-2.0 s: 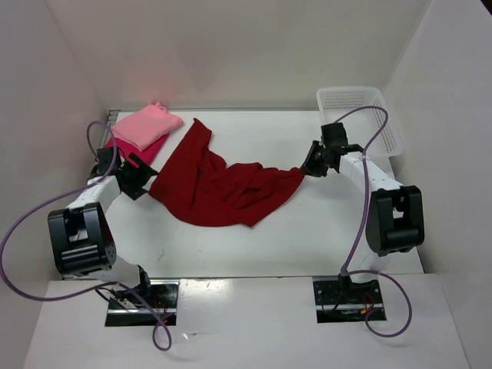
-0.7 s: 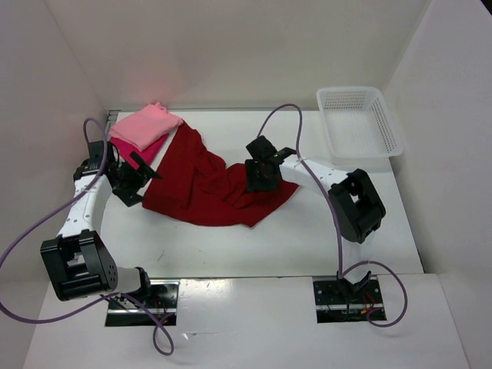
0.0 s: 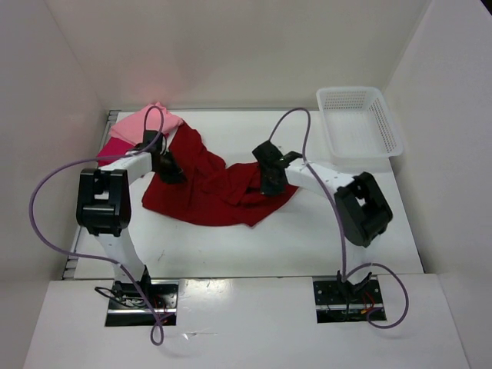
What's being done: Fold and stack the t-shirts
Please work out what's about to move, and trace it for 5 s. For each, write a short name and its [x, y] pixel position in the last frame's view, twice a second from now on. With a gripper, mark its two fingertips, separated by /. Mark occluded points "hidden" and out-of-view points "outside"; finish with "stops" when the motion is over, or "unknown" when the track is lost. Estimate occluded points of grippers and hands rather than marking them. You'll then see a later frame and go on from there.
dark red t-shirt: [212, 186] [226, 181] [227, 181] [228, 180] [228, 180] [226, 182] [226, 184] stops
robot's left gripper: [182, 181]/[185, 179] [184, 154]/[191, 149] [161, 201]/[171, 190] [171, 205]/[172, 202] [168, 170]/[168, 170] [173, 184]/[173, 184] [174, 199]/[174, 199] [151, 189]/[164, 171] [162, 218]/[165, 212] [162, 211]/[165, 203] [165, 215]/[170, 207]
robot's right gripper: [268, 194]/[268, 194] [315, 191]/[315, 191] [311, 193]/[311, 193] [308, 192]/[308, 192] [304, 180]/[304, 180] stops

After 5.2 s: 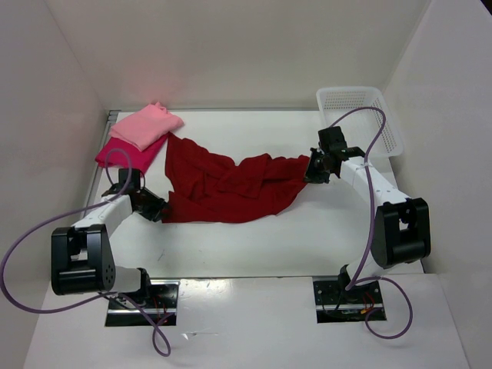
dark red t-shirt: [227, 186] [227, 186] [227, 188] [228, 190] [228, 191] [228, 191] [228, 191] [229, 192] [232, 197] [234, 203] [233, 196]
robot's left gripper: [167, 214]/[170, 209] [168, 208]/[168, 208] [152, 163]/[152, 163] [139, 178]/[139, 178] [157, 196]/[157, 196] [166, 199]/[166, 199] [167, 198]/[167, 198] [168, 199]/[168, 199] [167, 197]/[167, 197] stops
robot's right gripper: [304, 181]/[304, 181] [304, 180]/[304, 180] [301, 169]/[301, 169] [301, 219]/[309, 223] [283, 235]/[286, 237] [255, 223]/[261, 224] [258, 229]/[266, 229] [267, 230]/[267, 230] [271, 268]/[285, 270] [289, 229]/[290, 230] [279, 190]/[279, 190]

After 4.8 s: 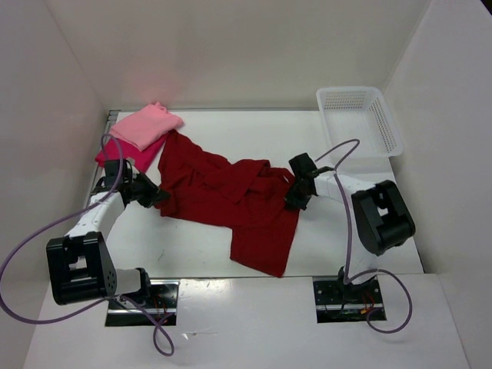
dark red t-shirt: [234, 202] [232, 187] [231, 181] [232, 180] [232, 180] [232, 181] [232, 181] [232, 181] [232, 181] [232, 181] [226, 166]
robot's left gripper: [169, 195]/[169, 195] [167, 183]/[167, 183] [150, 160]/[150, 160] [145, 153]/[145, 153] [147, 163]/[147, 163] [150, 166]/[150, 166] [152, 166]/[152, 166] [154, 165]/[154, 165] [154, 165]/[154, 165] [155, 166]/[155, 166] [161, 152]/[161, 152]
robot's right gripper: [287, 207]/[287, 207] [274, 164]/[276, 166] [316, 195]/[323, 201] [301, 214]/[309, 220] [297, 220]/[303, 224] [300, 228]/[303, 230] [303, 230]/[307, 233] [302, 225]/[307, 229] [302, 221]/[308, 224] [301, 225]/[303, 226] [300, 171]/[300, 171]

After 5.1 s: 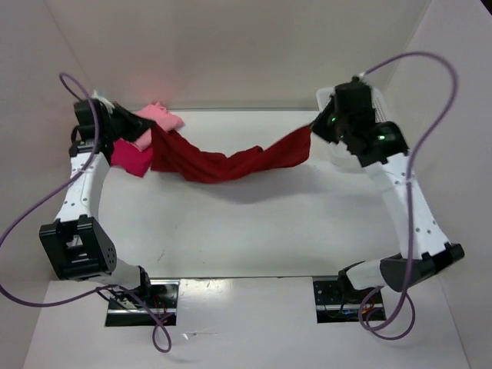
dark red t-shirt: [223, 158] [259, 99] [236, 138] [221, 94] [237, 103] [242, 151] [246, 162] [249, 164] [249, 159] [248, 155] [248, 152]
robot's left gripper: [154, 121]/[154, 121] [74, 30]/[74, 30] [126, 86]/[126, 86] [120, 37]/[120, 37] [135, 100]/[135, 100] [157, 181]/[157, 181] [157, 201]/[157, 201] [158, 186]/[158, 186] [160, 171]/[160, 171] [161, 163]/[161, 163] [158, 156]/[158, 156]
robot's right gripper: [311, 125]/[311, 125] [416, 30]/[416, 30] [324, 33]/[324, 33] [331, 20]/[331, 20] [327, 96]/[327, 96] [318, 194]/[318, 194] [327, 218]/[327, 218] [321, 198]/[321, 198] [321, 152]/[321, 152] [320, 143]/[320, 143] [322, 143]/[322, 143]

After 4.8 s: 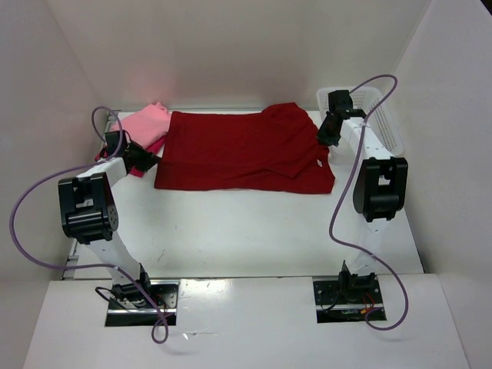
dark red t-shirt: [248, 152] [248, 152] [248, 151] [248, 151] [248, 151] [248, 157] [249, 166] [253, 178] [256, 189] stops
robot's left gripper: [159, 158]/[159, 158] [154, 160]/[160, 150] [155, 186]/[159, 180] [158, 190]/[161, 184] [161, 185]/[161, 185] [160, 186]/[160, 186] [149, 207]/[149, 207] [149, 228]/[158, 209] [165, 194]/[171, 188] [199, 198]/[206, 194] [190, 203]/[196, 199]
robot's right gripper: [321, 143]/[321, 143] [319, 136]/[323, 138] [322, 157]/[322, 157] [318, 190]/[325, 196] [324, 190]/[328, 195] [329, 192]/[329, 192] [337, 205]/[337, 205] [344, 209]/[351, 216] [323, 213]/[323, 213] [296, 213]/[304, 218] [301, 211]/[309, 216]

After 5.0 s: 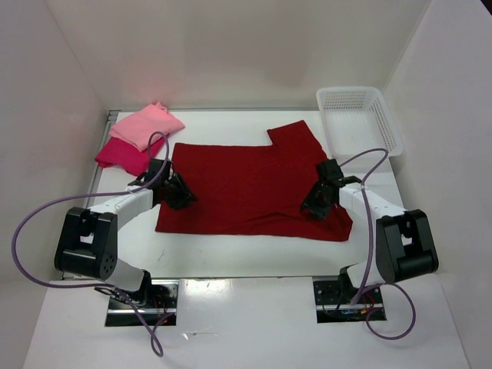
dark red t-shirt: [256, 189] [256, 189] [256, 189] [256, 189] [256, 189] [256, 189] [255, 189] [254, 190] [250, 193] [239, 203] [238, 204]
robot's left gripper: [190, 203]/[196, 199] [188, 210]/[194, 205] [187, 210]/[194, 205] [184, 199]/[190, 194] [204, 195]/[208, 193] [188, 184]/[189, 183] [169, 167]/[171, 165] [160, 164]/[163, 161] [159, 154]/[162, 150] [148, 159]/[155, 152] [144, 177]/[150, 171]
robot's right gripper: [301, 211]/[309, 217] [302, 216]/[302, 216] [291, 188]/[291, 188] [277, 170]/[281, 172] [280, 203]/[280, 203] [234, 214]/[234, 214] [205, 228]/[205, 228] [203, 224]/[203, 224] [194, 224]/[194, 224] [187, 242]/[187, 242] [231, 168]/[233, 168]

